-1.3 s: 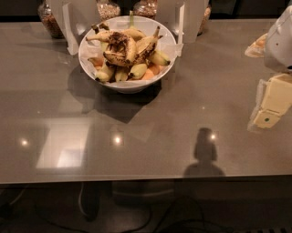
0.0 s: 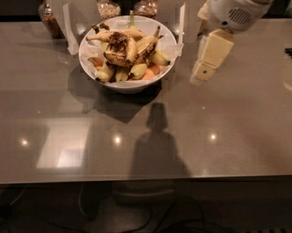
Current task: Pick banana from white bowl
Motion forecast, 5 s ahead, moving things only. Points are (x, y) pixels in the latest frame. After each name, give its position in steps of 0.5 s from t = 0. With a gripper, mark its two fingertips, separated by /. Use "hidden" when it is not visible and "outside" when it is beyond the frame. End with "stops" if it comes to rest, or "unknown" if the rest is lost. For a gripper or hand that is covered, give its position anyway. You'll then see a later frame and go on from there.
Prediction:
robot gripper: (195, 83)/(199, 15) (172, 68)/(175, 5) (152, 57)/(158, 0) (151, 55)/(156, 1) (150, 55)/(155, 1) (155, 56)/(156, 14) (157, 56)/(153, 27) (156, 54)/(152, 28) (151, 50)/(149, 30) (148, 47)/(147, 35) (147, 46)/(146, 37)

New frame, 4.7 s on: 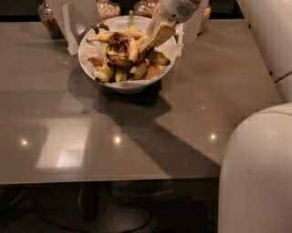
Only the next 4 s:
brown-spotted banana: (145, 51) (144, 52) (142, 53) (141, 47) (141, 38) (144, 32) (146, 26) (148, 21) (149, 16)
curved yellow banana with dark patch: (118, 41) (118, 42) (115, 44) (116, 45) (118, 44) (120, 49) stops
robot gripper: (147, 46)/(146, 36) (147, 47)/(146, 37) (147, 48)/(146, 37) (144, 38)/(141, 29) (141, 25)/(136, 18) (144, 13)/(139, 8) (149, 2)/(144, 0) outside outside

